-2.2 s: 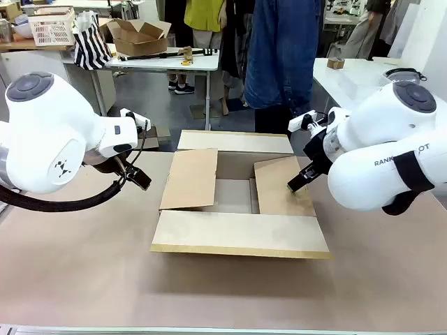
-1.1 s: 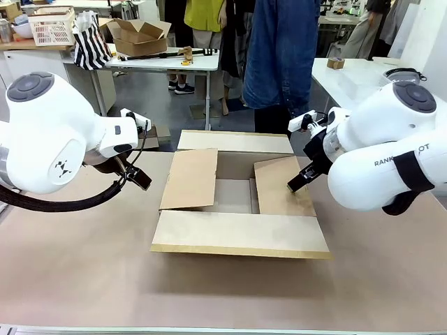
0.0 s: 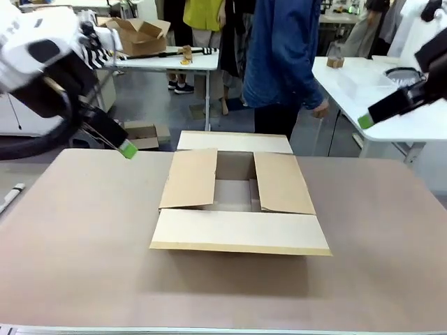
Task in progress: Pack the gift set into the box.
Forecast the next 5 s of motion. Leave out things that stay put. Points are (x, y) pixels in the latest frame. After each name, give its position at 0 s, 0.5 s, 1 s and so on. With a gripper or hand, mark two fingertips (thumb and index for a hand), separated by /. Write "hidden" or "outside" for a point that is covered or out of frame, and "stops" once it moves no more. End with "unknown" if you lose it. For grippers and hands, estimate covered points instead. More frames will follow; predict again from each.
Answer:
white digital clock: hidden hidden (392, 101) (388, 81) (375, 78) (369, 88) stops
hand on the left: (328, 110)/(323, 117) (383, 92)/(384, 99) (402, 96)/(408, 103) (397, 77)/(400, 85) (384, 72)/(386, 80) (377, 80)/(380, 85) (375, 80)/(377, 85) (376, 77)/(374, 84) (398, 88)/(399, 93) (414, 94)/(417, 98) (418, 94)/(422, 97)
robot's left gripper: (133, 154)/(107, 139) (132, 149)/(121, 146) (64, 82)/(96, 118) (82, 76)/(108, 119) (78, 76)/(103, 118) (204, 107)/(178, 129) (214, 173)/(181, 171) (218, 180)/(185, 175) (221, 171)/(187, 172) (228, 186)/(194, 184) (220, 188)/(187, 179)
robot's right gripper: (395, 114)/(361, 124) (382, 139)/(357, 131) (404, 138)/(403, 93) (411, 140)/(412, 92) (414, 140)/(415, 91) stops

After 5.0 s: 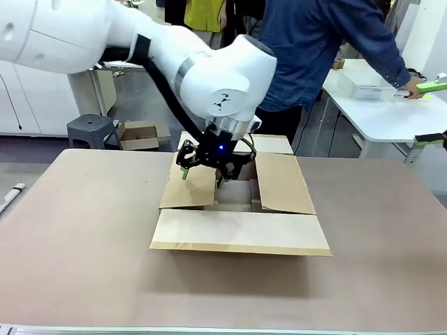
yellow and black highlighter: (417, 96) (406, 77) (379, 76) (364, 86) hidden hidden hidden hidden hidden hidden hidden
white marker with black cap: (408, 95) (408, 95) (408, 95) (408, 95) (408, 95) (408, 95) (408, 95) (408, 95) (407, 95) (407, 90) (410, 75)
hand on the left: (418, 94)/(422, 97) (412, 73)/(412, 79) (382, 71)/(380, 77) (366, 79)/(365, 85) (367, 75)/(364, 82) (370, 70)/(364, 77) (385, 69)/(381, 76) (404, 76)/(404, 82) (408, 91)/(411, 96) (409, 87)/(411, 92) (414, 72)/(413, 77)
robot's left gripper: (220, 188)/(187, 179) (216, 188)/(185, 174) (211, 185)/(181, 170) (207, 176)/(177, 161) (196, 166)/(164, 152) (186, 162)/(153, 150) (179, 159)/(144, 149) (163, 153)/(125, 147) (152, 156)/(116, 155) (140, 162)/(104, 166) (142, 166)/(108, 171)

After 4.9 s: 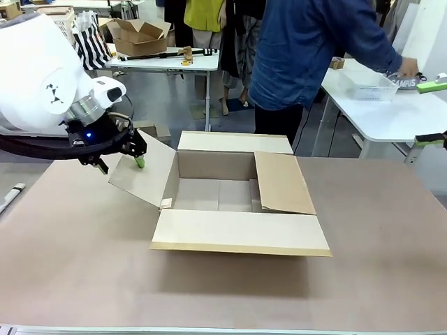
grey CAMPUS pencil case: (404, 79) hidden hidden hidden (404, 79) hidden hidden hidden hidden hidden (405, 55)
hand on the left: (414, 72)/(413, 77) outside outside outside (365, 79)/(364, 84) outside outside outside outside (413, 48)/(416, 53) outside
robot's right gripper: (415, 139)/(416, 90) (364, 135)/(344, 102) (279, 178)/(245, 172) (289, 184)/(253, 184) (275, 169)/(239, 177) (267, 186)/(235, 196) (274, 180)/(243, 192) (288, 166)/(259, 180) (295, 158)/(264, 173) (331, 148)/(296, 161) (339, 152)/(302, 164)

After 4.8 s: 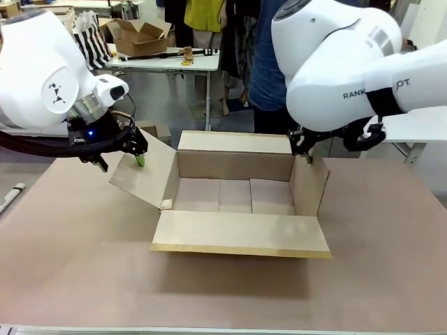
grey CAMPUS pencil case: (405, 55) hidden hidden (364, 74) (365, 77) stops
hand on the left: outside outside outside (366, 64)/(365, 70) (365, 70)/(365, 75) (366, 70)/(365, 75) (367, 61)/(362, 68) (338, 86)/(334, 93) (323, 104)/(323, 110) (309, 121)/(312, 128) (297, 134)/(303, 140)
robot's right gripper: (347, 150)/(309, 161) (338, 153)/(301, 163) (358, 168)/(320, 167) (356, 185)/(323, 176) stops

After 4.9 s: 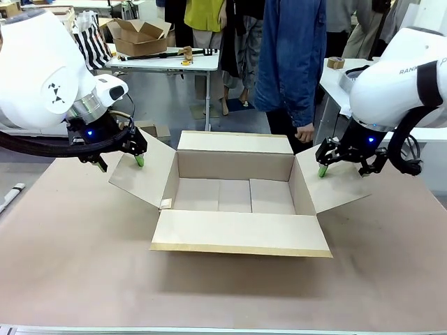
white perforated plastic basket: (368, 85) (368, 85) (368, 85) (368, 85) (368, 84) (366, 77) (359, 66) (327, 66) (292, 72) (267, 87) (248, 116)
white digital clock: hidden hidden hidden hidden hidden hidden hidden hidden (271, 73) (240, 85) (220, 112)
yellow and black highlighter: hidden hidden hidden hidden hidden hidden hidden hidden hidden (258, 93) (240, 121)
grey CAMPUS pencil case: (365, 77) (365, 77) (365, 77) (365, 77) hidden (364, 67) (361, 56) (338, 58) (308, 65) (288, 80) (276, 108)
hand on the left: (297, 135)/(303, 142) (298, 130)/(304, 135) (324, 109)/(326, 114) (351, 89)/(349, 96) outside outside (358, 60)/(356, 68) (310, 57)/(307, 65) (258, 59)/(256, 68) (222, 72)/(219, 80) (199, 97)/(192, 103)
hand on the right: outside outside outside (339, 58)/(344, 62) outside outside (351, 44)/(359, 44) (345, 44)/(353, 45) (321, 53)/(332, 58) (304, 71)/(316, 80) (297, 101)/(307, 109)

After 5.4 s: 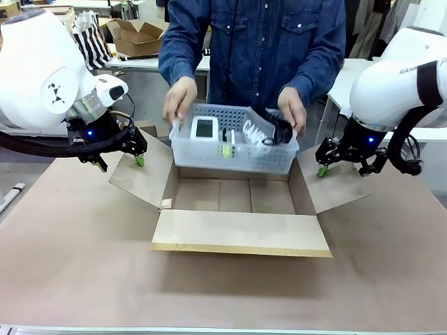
white perforated plastic basket: (234, 139) (235, 175) (235, 186) (235, 190) stops
white digital clock: (205, 133) (205, 172) (206, 185) (207, 190) stops
yellow and black highlighter: (226, 143) (226, 180) (226, 192) (226, 197) stops
white marker with black cap: (233, 143) (234, 179) (234, 192) (233, 197) stops
grey CAMPUS pencil case: (266, 131) (265, 168) (264, 182) (264, 188) stops
hand on the left: (181, 117)/(171, 122) (183, 161)/(172, 168) (186, 174)/(174, 183) (189, 172)/(177, 183) (199, 142)/(194, 152) (207, 117)/(210, 124) outside outside outside outside outside
hand on the right: (291, 125)/(300, 133) (288, 160)/(297, 168) (285, 175)/(296, 185) (283, 174)/(293, 188) (289, 142)/(292, 155) (298, 130)/(296, 136) (292, 145)/(295, 151) (291, 142)/(294, 149) (296, 144)/(298, 151) (295, 146)/(298, 153) (295, 149)/(298, 154)
robot's left gripper: (141, 164)/(107, 169) (141, 164)/(107, 169) (141, 164)/(107, 169) (141, 164)/(107, 169) (141, 164)/(107, 169) (141, 164)/(107, 169) (141, 164)/(107, 169) (141, 164)/(107, 169) (141, 164)/(107, 169) (141, 165)/(107, 169) (133, 111)/(102, 125)
robot's right gripper: (355, 183)/(321, 175) (355, 183)/(321, 175) (355, 183)/(321, 175) (355, 183)/(321, 175) (355, 183)/(321, 175) (355, 183)/(321, 175) (355, 183)/(321, 175) (355, 183)/(321, 175) (355, 183)/(321, 175) (355, 183)/(321, 175) (374, 145)/(345, 129)

